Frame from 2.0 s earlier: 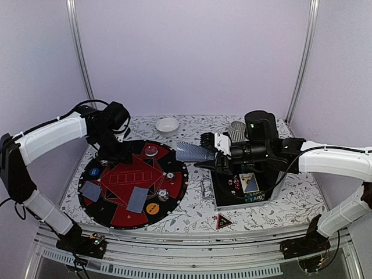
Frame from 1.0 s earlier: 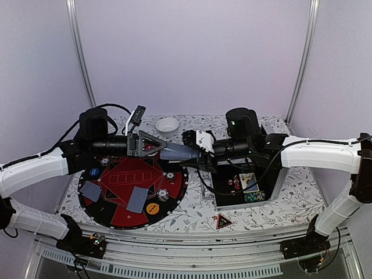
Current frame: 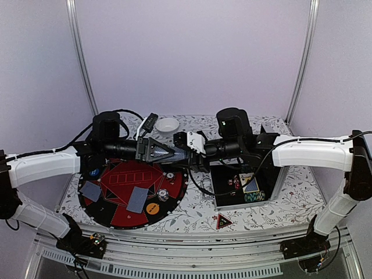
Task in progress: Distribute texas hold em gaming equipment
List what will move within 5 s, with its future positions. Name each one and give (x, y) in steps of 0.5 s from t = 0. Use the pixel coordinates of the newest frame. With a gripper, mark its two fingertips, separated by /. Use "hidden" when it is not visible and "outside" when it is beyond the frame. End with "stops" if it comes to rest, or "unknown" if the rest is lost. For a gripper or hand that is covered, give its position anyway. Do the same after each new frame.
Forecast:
robot's right gripper: (172, 164)/(172, 151) (172, 166)/(172, 153) (172, 171)/(172, 146) (173, 170)/(173, 143) (174, 169)/(173, 149) (174, 169)/(174, 151) (180, 175)/(180, 147) (178, 173)/(177, 147) (177, 170)/(176, 151) stops

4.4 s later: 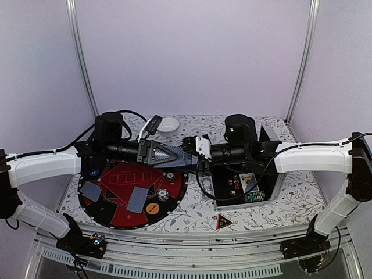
deck of blue-backed playing cards: (173, 157) (173, 156) (173, 155) (174, 155) (176, 155) (177, 156) (182, 155) (186, 154) (180, 154) (176, 152) (173, 151)
ace of diamonds playing card: (173, 159) (171, 162) (169, 166) (173, 173) (179, 178) (187, 189) (192, 189) (196, 189) stops
robot's left gripper: (175, 159)/(176, 157) (170, 153)/(175, 150) (160, 156)/(168, 155) (162, 157)/(168, 155) (165, 159)/(172, 158) (169, 160)/(178, 159) (168, 146)/(178, 147) (165, 148)/(175, 147) (175, 155)/(180, 152) (180, 158)/(181, 157) (175, 151)/(175, 151)
robot's right gripper: (176, 167)/(176, 150) (177, 167)/(177, 151) (177, 167)/(178, 151) (177, 166)/(178, 150) (180, 164)/(182, 150) (186, 168)/(189, 155) (189, 168)/(192, 156) (189, 167)/(192, 154) (183, 168)/(185, 154) (179, 165)/(181, 151) (186, 161)/(191, 131)

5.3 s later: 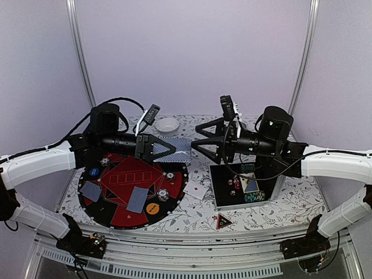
deck of blue-backed playing cards: (172, 150) (173, 151) (195, 145) (223, 147) (231, 151) (232, 155) (232, 155) (232, 156) (232, 156) (232, 157) (232, 160)
ace of diamonds playing card: (196, 189) (196, 189) (196, 189) (196, 189) (196, 189) (196, 189) (197, 190) (198, 192) (198, 193) (198, 195) (201, 197)
robot's left gripper: (174, 150)/(175, 150) (176, 152)/(176, 152) (172, 151)/(178, 155) (178, 171)/(185, 172) (187, 181)/(198, 183) (186, 184)/(195, 185) (192, 189)/(192, 189) (192, 189)/(192, 189) (191, 179)/(192, 179) (184, 189)/(195, 192) (191, 193)/(200, 194)
robot's right gripper: (192, 144)/(197, 129) (182, 150)/(182, 148) (194, 149)/(195, 148) (233, 142)/(234, 142) (239, 149)/(240, 148) (238, 154)/(239, 153) stops

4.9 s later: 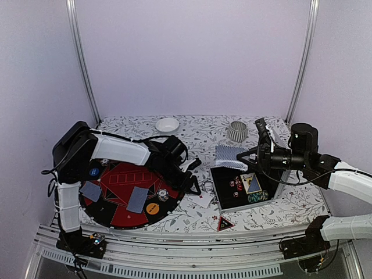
deck of blue-backed playing cards: (233, 158) (232, 170) (232, 172) (234, 171) (232, 167) (231, 164) (229, 164) (228, 163) stops
ace of diamonds playing card: (201, 197) (202, 196) (202, 194) (202, 187) (160, 171) (126, 160) (125, 170) (108, 177) stops
robot's left gripper: (191, 192)/(200, 194) (193, 192)/(200, 191) (196, 190)/(202, 189) (200, 183)/(200, 183) (146, 151)/(146, 151) (125, 157)/(125, 157) (123, 166)/(123, 166) (104, 174)/(104, 174) (106, 172)/(106, 172) stops
robot's right gripper: (238, 156)/(239, 155) (237, 168)/(238, 167) (238, 170)/(238, 170) (239, 169)/(240, 168) (240, 161)/(241, 161) (237, 162)/(238, 161) (235, 162)/(235, 161) stops

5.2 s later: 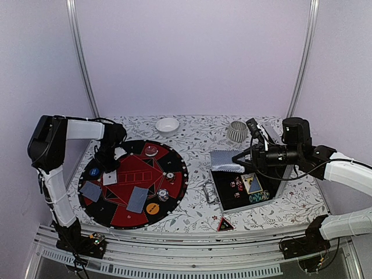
deck of blue-backed playing cards: (227, 161) (227, 161) (227, 161) (226, 160) (215, 158) (195, 164) (185, 171) (184, 173) stops
robot's left gripper: (107, 172)/(107, 172) (108, 172)/(108, 172) (104, 167)/(108, 172) (107, 149)/(113, 157) (160, 136)/(172, 150) (173, 152)/(178, 163) (173, 173)/(175, 176) (174, 179)/(175, 180) (175, 179)/(175, 179) (175, 175)/(176, 177) (174, 176)/(175, 177)
robot's right gripper: (234, 159)/(234, 158) (234, 159)/(234, 158) (234, 159)/(234, 158) (233, 159)/(234, 158) (223, 157)/(223, 157) (197, 164)/(198, 163) (190, 169)/(190, 169) (190, 172)/(190, 172) (189, 173)/(190, 172) stops

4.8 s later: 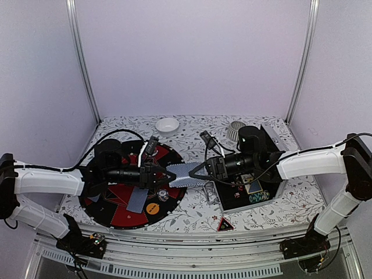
robot's left gripper: (174, 175)/(175, 177) (174, 176)/(174, 176) (166, 161)/(172, 168) (183, 154)/(190, 185) (190, 162)/(193, 190) (188, 157)/(192, 184) (188, 160)/(191, 181) (188, 160)/(191, 180) (185, 162)/(188, 181) (183, 162)/(187, 180) (180, 162)/(184, 180)
robot's right gripper: (190, 175)/(190, 175) (190, 176)/(191, 175) (193, 172)/(193, 172) (196, 174)/(196, 174) (193, 172)/(193, 172) (192, 172)/(192, 172) (191, 169)/(192, 169) (190, 169)/(193, 168) (194, 170)/(198, 169) (195, 169)/(198, 168) (197, 169)/(199, 169)

